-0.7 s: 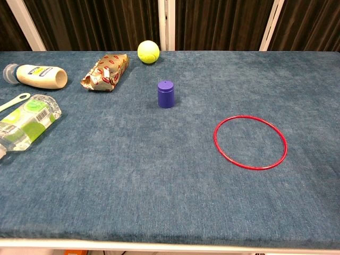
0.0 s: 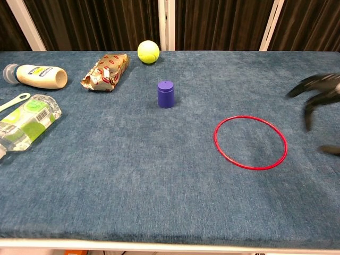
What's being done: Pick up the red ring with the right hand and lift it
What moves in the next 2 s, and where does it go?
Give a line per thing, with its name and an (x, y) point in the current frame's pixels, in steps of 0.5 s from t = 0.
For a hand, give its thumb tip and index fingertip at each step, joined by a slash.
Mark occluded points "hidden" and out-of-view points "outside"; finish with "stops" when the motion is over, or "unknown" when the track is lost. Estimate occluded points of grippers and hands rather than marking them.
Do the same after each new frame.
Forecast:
red ring: (250, 142) (250, 142) (249, 142) (251, 120) (219, 85)
right robot hand: (320, 149)/(308, 129) (283, 165)/(278, 158) (279, 164)/(277, 160) (280, 148)/(277, 144) (248, 110)/(245, 106)

